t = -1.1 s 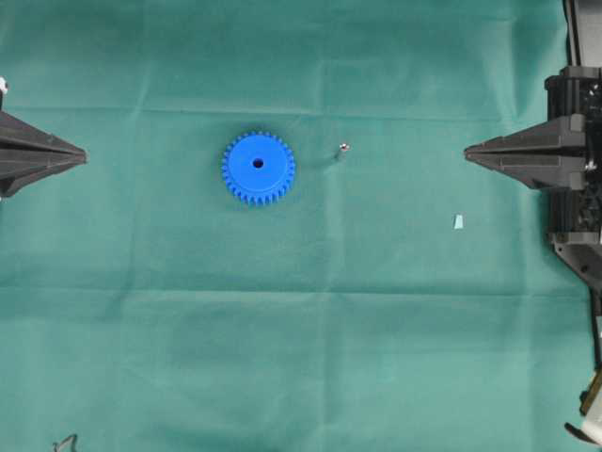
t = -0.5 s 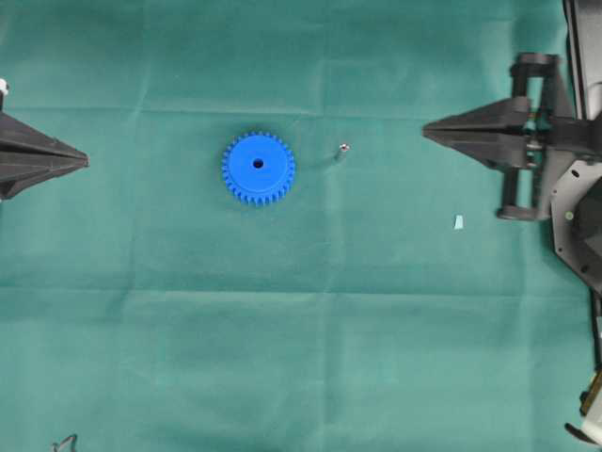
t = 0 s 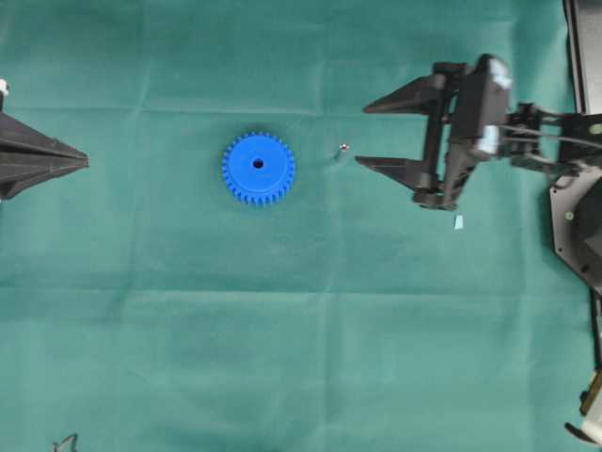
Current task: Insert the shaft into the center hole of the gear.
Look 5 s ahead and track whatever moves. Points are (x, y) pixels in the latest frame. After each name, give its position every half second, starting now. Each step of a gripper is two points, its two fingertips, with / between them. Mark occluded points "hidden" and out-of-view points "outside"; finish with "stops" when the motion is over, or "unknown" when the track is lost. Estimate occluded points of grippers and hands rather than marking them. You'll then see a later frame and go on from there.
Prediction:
small metal shaft: (342, 152) (342, 152) (342, 152) (342, 150) (342, 145) (333, 142) (289, 142) (260, 145) (260, 151) (255, 156) (247, 163)
robot's right gripper: (357, 160)/(368, 104) (337, 160)/(351, 115) (330, 159)/(343, 121) (337, 152)/(340, 142) (338, 146)/(341, 136) (339, 143)/(342, 132) (280, 146)/(283, 135) (256, 146)/(259, 135) (255, 154)/(259, 143) (250, 155)/(253, 144) (243, 167)/(245, 156)

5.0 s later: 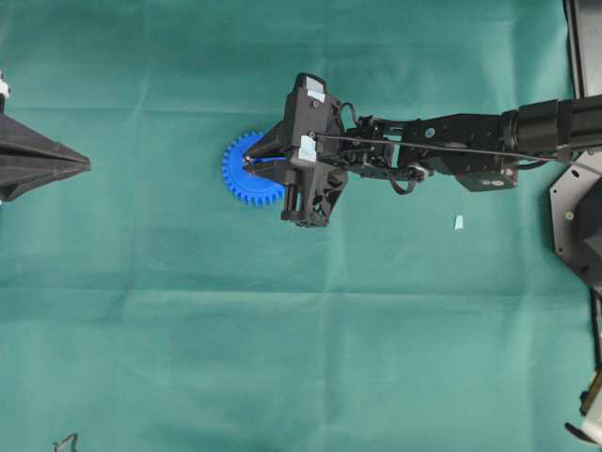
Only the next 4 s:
small metal shaft: (247, 163) (248, 154) (249, 156) (260, 154) (259, 160) stops
robot's right gripper: (243, 167)/(246, 156) (244, 159)/(247, 148) (246, 162)/(249, 151) (254, 155)/(257, 145) (253, 161)/(256, 151) (253, 164)/(256, 153) (243, 183)/(260, 130) (258, 160)/(274, 102) (309, 156)/(323, 94)

